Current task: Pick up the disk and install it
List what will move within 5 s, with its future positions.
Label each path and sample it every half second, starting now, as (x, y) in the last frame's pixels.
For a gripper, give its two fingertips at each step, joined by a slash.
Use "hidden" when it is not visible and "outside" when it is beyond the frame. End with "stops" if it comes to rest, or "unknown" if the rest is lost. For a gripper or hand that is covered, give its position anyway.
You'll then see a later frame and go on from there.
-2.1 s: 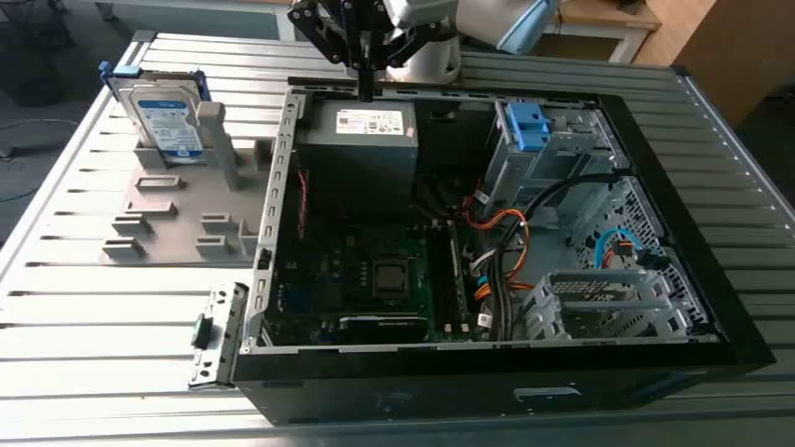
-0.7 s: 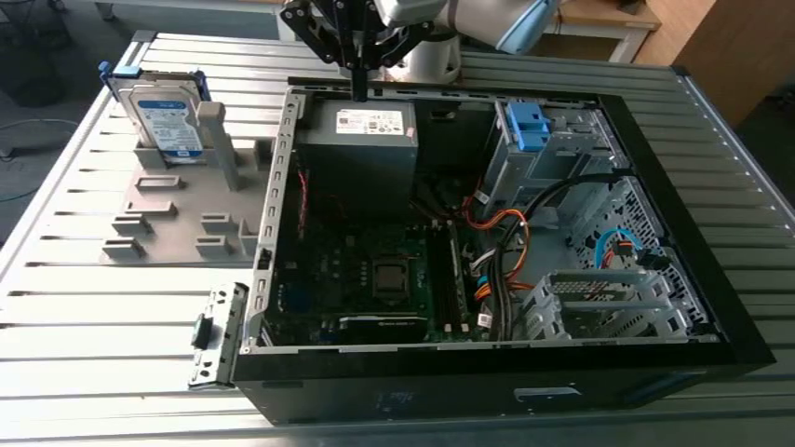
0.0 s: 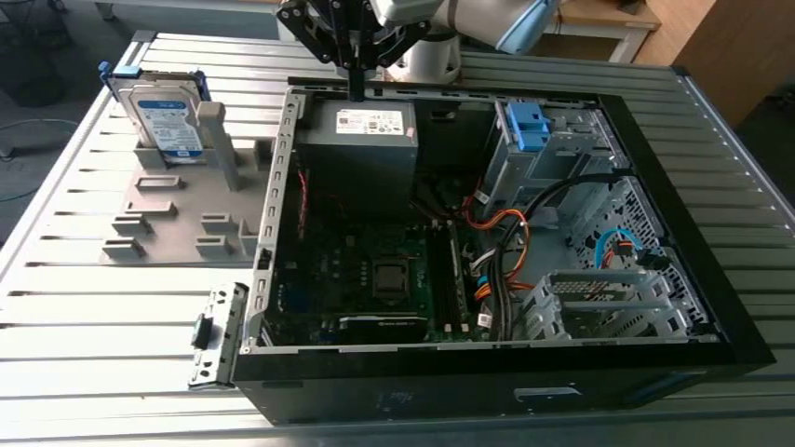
black robot gripper: (353, 99)/(360, 99) (350, 99)/(358, 99) (348, 99)/(355, 99) (345, 99)/(353, 99) (343, 99)/(350, 99) (341, 99)/(348, 99) (338, 99)/(345, 99) (335, 99)/(342, 99) (332, 98)/(339, 98) stops

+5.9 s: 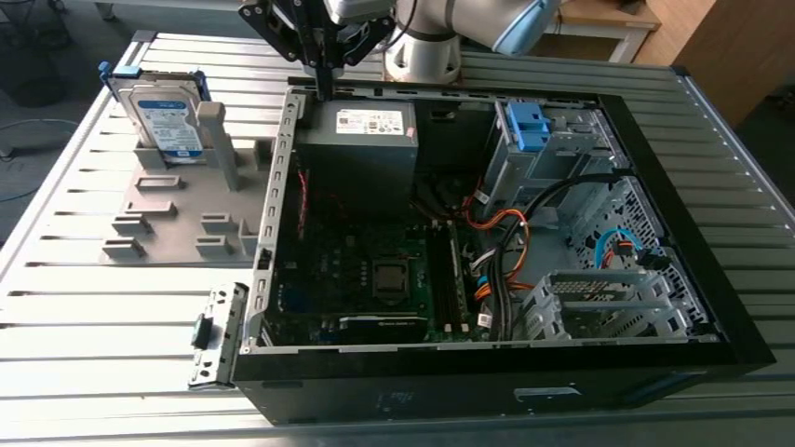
black robot gripper: (320, 98)/(328, 98) (317, 98)/(324, 98) (313, 98)/(321, 98) (310, 98)/(317, 98) (306, 98)/(314, 98) (304, 97)/(311, 97) (301, 97)/(308, 97) (297, 97)/(305, 97) (295, 97)/(302, 97) stops

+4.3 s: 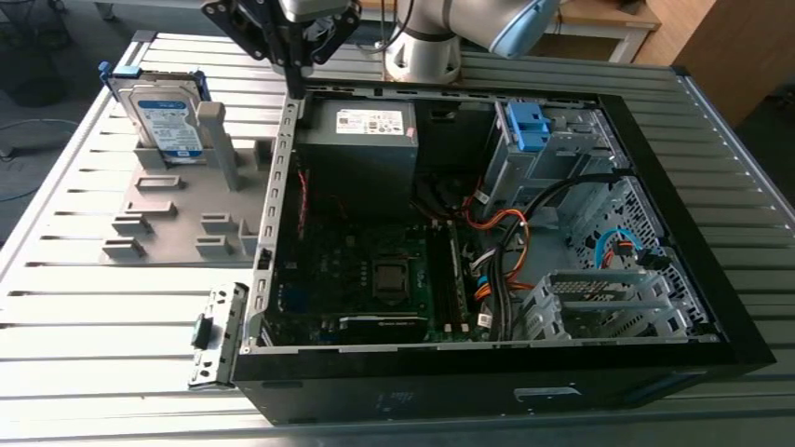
black robot gripper: (293, 97)/(301, 97) (290, 97)/(298, 97) (286, 97)/(294, 97) (284, 97)/(292, 97) (281, 97)/(289, 97) (279, 97)/(286, 97) (276, 97)/(283, 97) (273, 97)/(280, 97) (270, 96)/(277, 96) (266, 96)/(274, 96) (263, 96)/(271, 96)

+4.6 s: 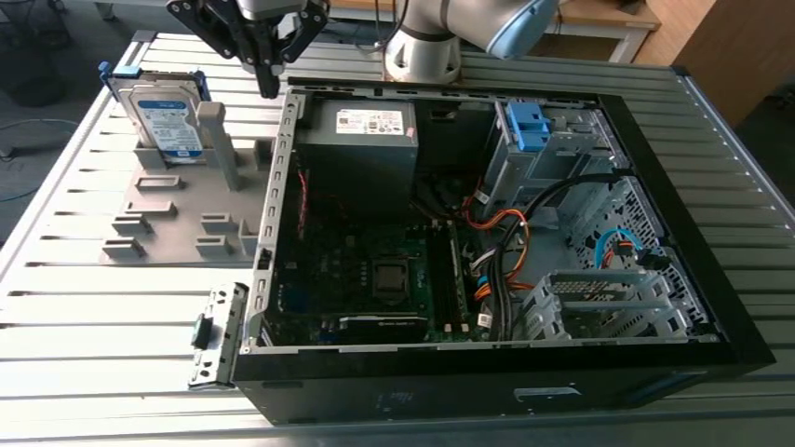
black robot gripper: (266, 96)/(273, 96) (262, 96)/(270, 96) (259, 96)/(266, 96) (255, 96)/(263, 96) (252, 96)/(260, 96) (250, 96)/(257, 96) (247, 96)/(254, 96) (243, 95)/(251, 95) (240, 95)/(248, 95) stops

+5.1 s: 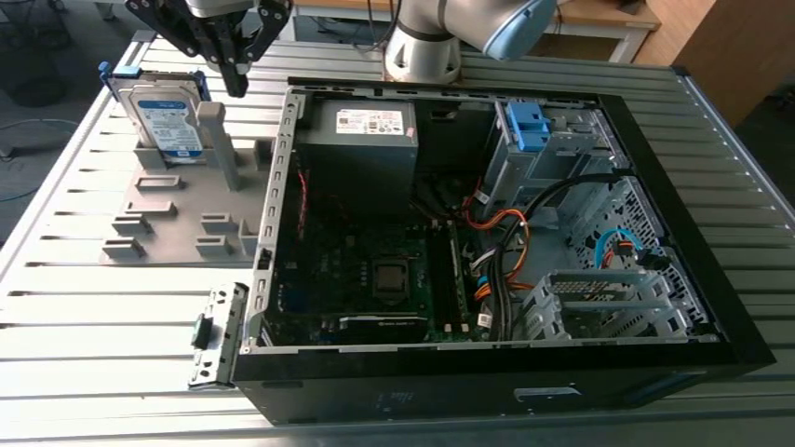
black robot gripper: (234, 94)/(241, 94) (231, 94)/(238, 94) (228, 94)/(235, 94) (225, 94)/(232, 94) (222, 94)/(229, 94) (219, 94)/(226, 94) (216, 94)/(224, 94) (213, 94)/(220, 94) (209, 94)/(217, 94) (206, 94)/(214, 94) (203, 94)/(210, 94)

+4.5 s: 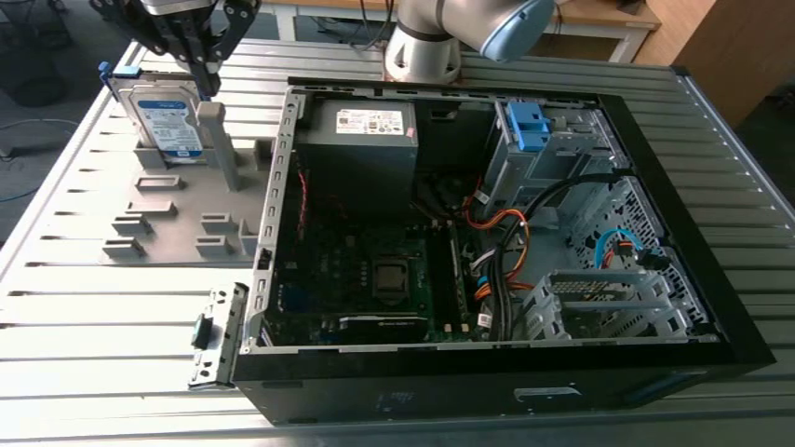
black robot gripper: (206, 94)/(214, 94) (203, 94)/(210, 94) (200, 94)/(207, 94) (196, 93)/(204, 93) (193, 93)/(201, 93) (190, 93)/(197, 93) (187, 93)/(194, 93) (182, 93)/(190, 93) (178, 93)/(185, 93) (173, 93)/(180, 93) (169, 93)/(176, 93)

